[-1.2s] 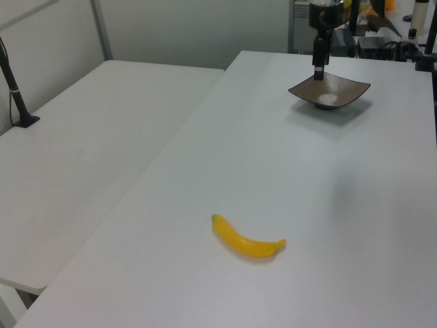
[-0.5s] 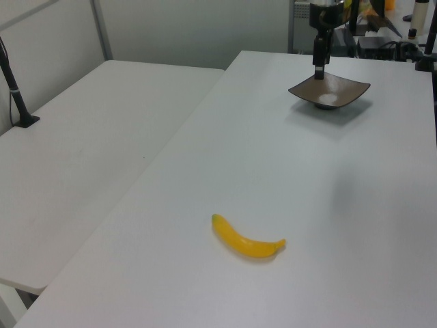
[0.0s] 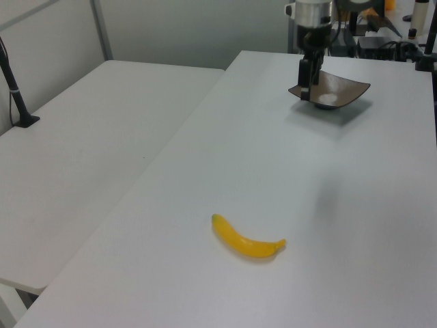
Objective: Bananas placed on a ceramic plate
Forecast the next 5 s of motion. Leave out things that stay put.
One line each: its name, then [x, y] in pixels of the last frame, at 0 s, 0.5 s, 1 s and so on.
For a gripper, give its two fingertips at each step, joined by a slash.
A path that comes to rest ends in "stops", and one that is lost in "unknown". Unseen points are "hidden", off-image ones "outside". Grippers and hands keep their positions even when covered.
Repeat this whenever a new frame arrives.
yellow banana: [246, 242] [246, 242] [246, 242] [245, 242] [240, 236] [241, 208] [258, 162] [277, 125] [287, 98] [292, 78] [293, 64]
gripper: [313, 86]/[305, 100] [278, 130]/[262, 143] [249, 204]/[231, 218] [248, 236]/[231, 254] [241, 245]/[236, 252] [244, 220]/[240, 228] [262, 170]/[261, 178] [282, 128]/[283, 135] [293, 97]/[293, 103] [296, 79]/[297, 85] [299, 65]/[300, 71]

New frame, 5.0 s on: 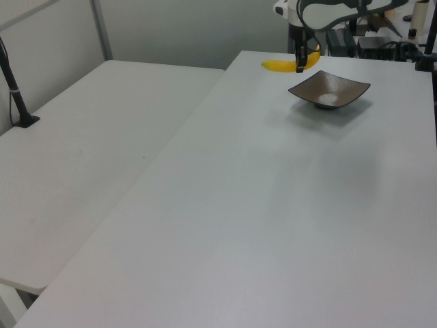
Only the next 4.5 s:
yellow banana: [293, 64] [307, 64] [318, 74] [327, 90] stops
gripper: [300, 65]/[300, 71] [314, 64]/[317, 70] [319, 63]/[325, 71] [315, 58]/[326, 73] [304, 69]/[305, 84] [306, 66]/[301, 80] [310, 57]/[302, 68] [310, 69]/[301, 80] [314, 72]/[307, 87] [314, 75]/[306, 89]

